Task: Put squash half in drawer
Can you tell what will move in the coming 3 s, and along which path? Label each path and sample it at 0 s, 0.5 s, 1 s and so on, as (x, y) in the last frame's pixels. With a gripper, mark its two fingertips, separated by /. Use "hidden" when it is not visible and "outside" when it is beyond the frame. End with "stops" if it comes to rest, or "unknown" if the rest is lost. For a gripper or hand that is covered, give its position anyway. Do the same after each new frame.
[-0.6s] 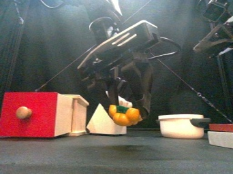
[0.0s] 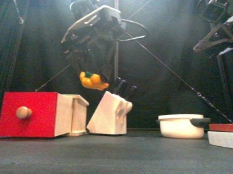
yellow squash half: (94, 81) (71, 85) (49, 89) (39, 92) (40, 93) (41, 94) hidden
left gripper: (84, 78)/(106, 83) (63, 84)/(82, 86) (41, 89)/(59, 88) (32, 92)/(49, 91) (33, 94)/(51, 93) (33, 95)/(51, 93) (32, 95)/(53, 93)

